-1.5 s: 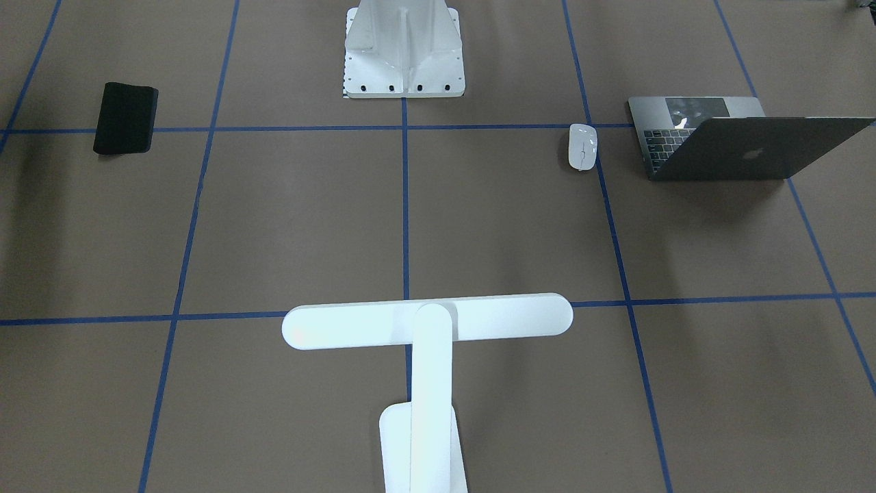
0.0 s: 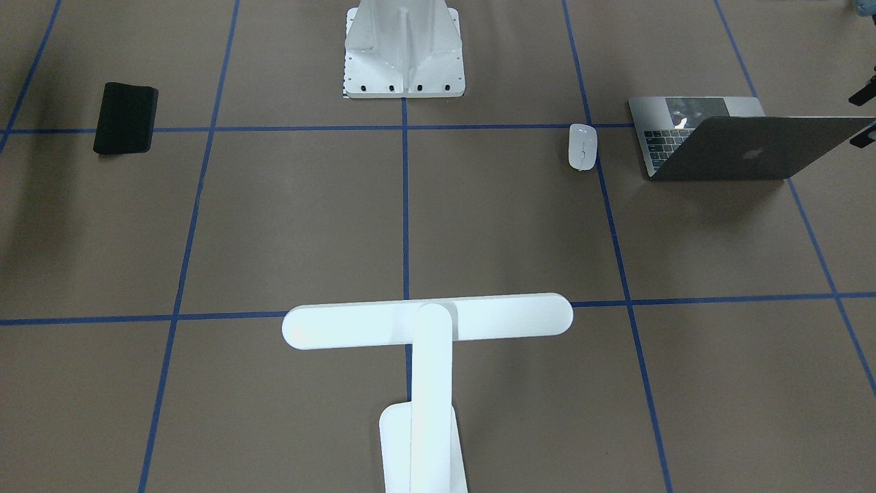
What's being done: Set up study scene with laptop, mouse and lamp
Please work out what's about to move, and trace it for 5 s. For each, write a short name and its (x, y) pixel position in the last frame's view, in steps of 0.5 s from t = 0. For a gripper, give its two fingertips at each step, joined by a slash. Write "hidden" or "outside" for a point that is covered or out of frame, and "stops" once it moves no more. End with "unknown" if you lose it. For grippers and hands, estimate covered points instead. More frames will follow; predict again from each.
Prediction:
grey open laptop: (736, 140) (736, 140) (736, 140) (738, 138) (742, 135) (733, 137) (716, 141) (698, 146) (648, 166) (591, 191) (546, 215)
robot's left gripper: (855, 105)/(856, 143) (816, 96)/(821, 138) (784, 104)/(789, 146) (768, 110)/(771, 152) (766, 123)/(767, 143) (754, 132)/(754, 134) (738, 131)/(738, 134) (711, 132)/(711, 135) (673, 144)/(673, 147) (592, 161)/(591, 165) (533, 205)/(533, 209)

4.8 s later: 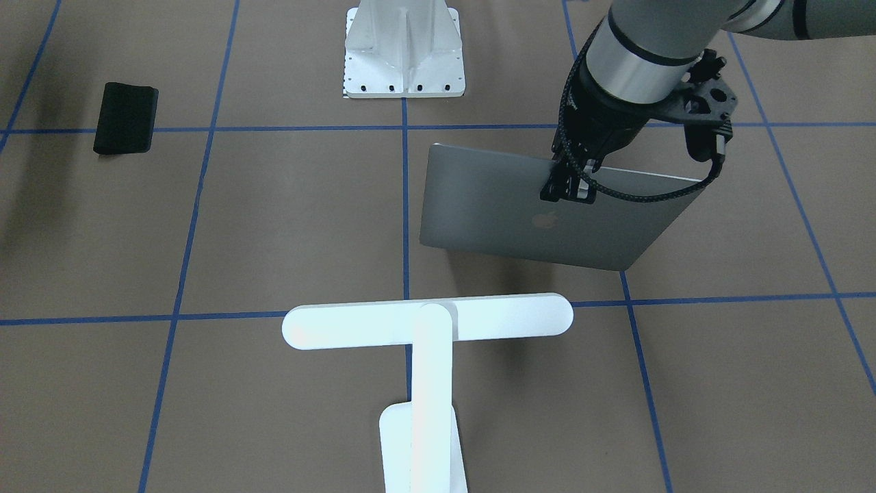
grey open laptop: (553, 207) (532, 231) (511, 255) (489, 280) (489, 287) (489, 293) stops
robot's left gripper: (551, 192)/(551, 195) (500, 230)/(500, 233) (488, 261)/(489, 264) (487, 294)/(487, 297) (488, 310)/(488, 313) (494, 309)/(494, 323) (536, 247)/(528, 292) (600, 163)/(571, 196) (650, 123)/(603, 135) (653, 103)/(602, 105) (660, 98)/(606, 95)
robot's right gripper: outside outside outside outside outside outside outside outside outside outside (45, 110)/(10, 115)

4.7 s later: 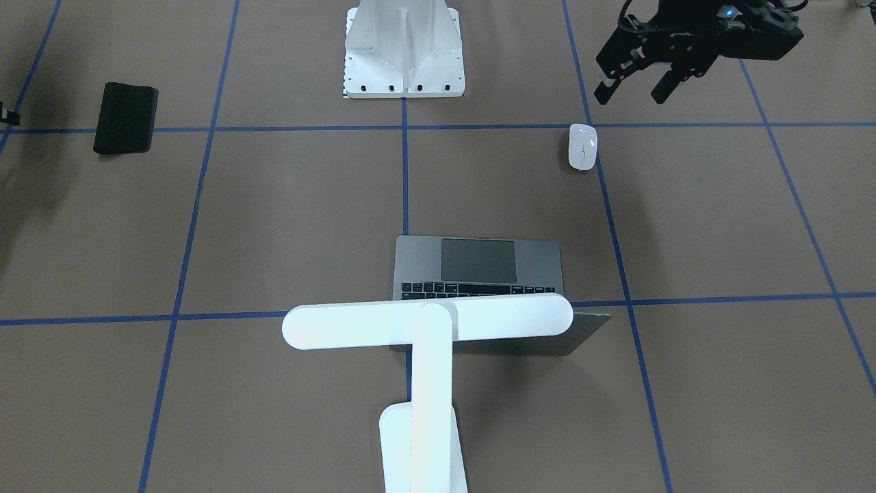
black mouse pad: (126, 118) (126, 118) (126, 118) (126, 118) (126, 118) (132, 117) (142, 120) (147, 147) (152, 173) (179, 192) (215, 207)
robot's left gripper: (653, 101)/(601, 101) (663, 96)/(609, 92) (665, 90)/(611, 84) (666, 85)/(611, 79) (664, 81)/(610, 74) (665, 80)/(610, 73) (664, 79)/(610, 72) (663, 71)/(609, 61) (680, 67)/(624, 53) (713, 73)/(656, 58) (726, 74)/(669, 60)
robot's right gripper: (18, 120)/outside (60, 105)/(26, 112) (95, 106)/(62, 117) (108, 109)/(76, 119) (122, 107)/(89, 118) (127, 107)/(100, 117) (120, 110)/(119, 111) (126, 116)/(126, 117) (135, 150)/(135, 150) (171, 176)/(170, 176) (217, 191)/(216, 191)

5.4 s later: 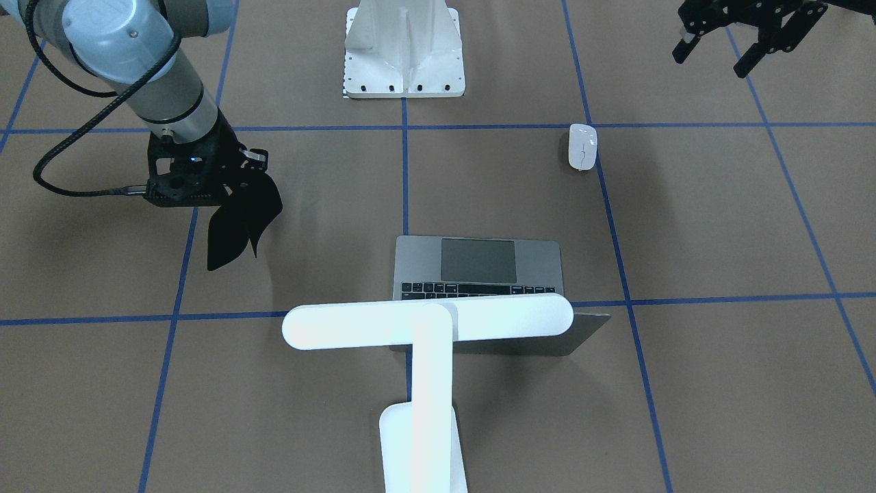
black mouse pad: (242, 219) (273, 235) (304, 251) (327, 263) stops
robot's left gripper: (735, 74)/(678, 61) (737, 73)/(680, 59) (737, 71)/(680, 57) (738, 70)/(680, 57) (739, 95)/(683, 89) (689, 135)/(634, 133) (661, 161)/(610, 157) (639, 162)/(593, 155) (618, 154)/(575, 147) (610, 149)/(569, 142) (603, 145)/(565, 140)
robot's right gripper: (241, 190)/(240, 190) (266, 186)/(265, 186) (283, 192)/(282, 192) (303, 201)/(268, 202) (272, 209)/(215, 208) (185, 224)/(125, 223) (108, 221)/(43, 224) (47, 205)/outside (6, 192)/outside outside outside

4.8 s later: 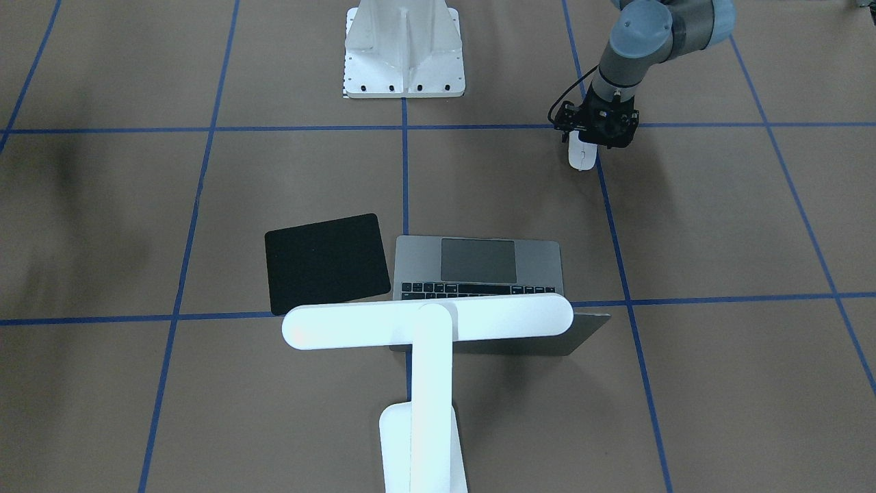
white computer mouse: (583, 147) (572, 144) (561, 142) (538, 142) (475, 155) (409, 191) (356, 222) (348, 234) (340, 247) (340, 253) (343, 256)
robot's left gripper: (606, 146)/(565, 140) (597, 145)/(567, 141) (587, 139)/(560, 134) (551, 138)/(522, 133) (492, 145)/(460, 142) (419, 167)/(385, 167) (365, 218)/(330, 221) (341, 241)/(307, 245) (345, 244)/(312, 248) (361, 245)/(329, 250) (373, 218)/(321, 221)

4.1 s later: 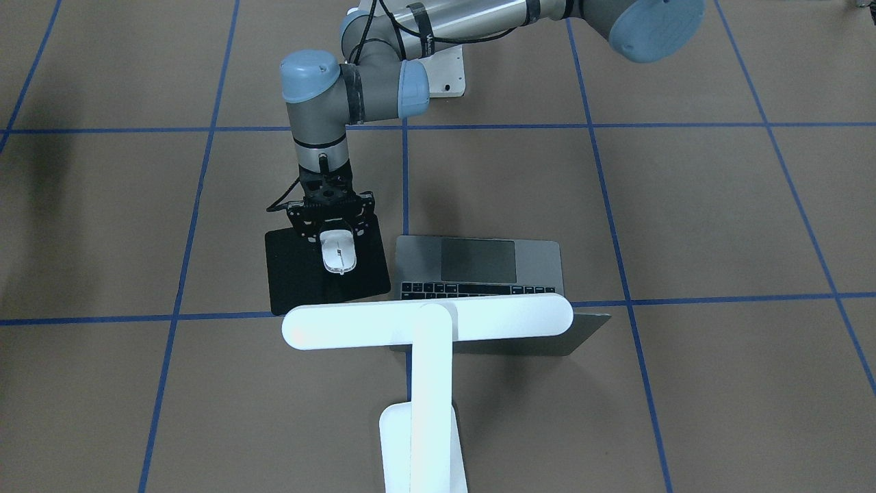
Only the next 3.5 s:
robot's left gripper: (352, 245)/(321, 250) (361, 244)/(328, 249) (391, 192)/(337, 193) (520, 128)/(460, 125) (678, 139)/(615, 139) (813, 156)/(746, 156) outside/(833, 189) outside

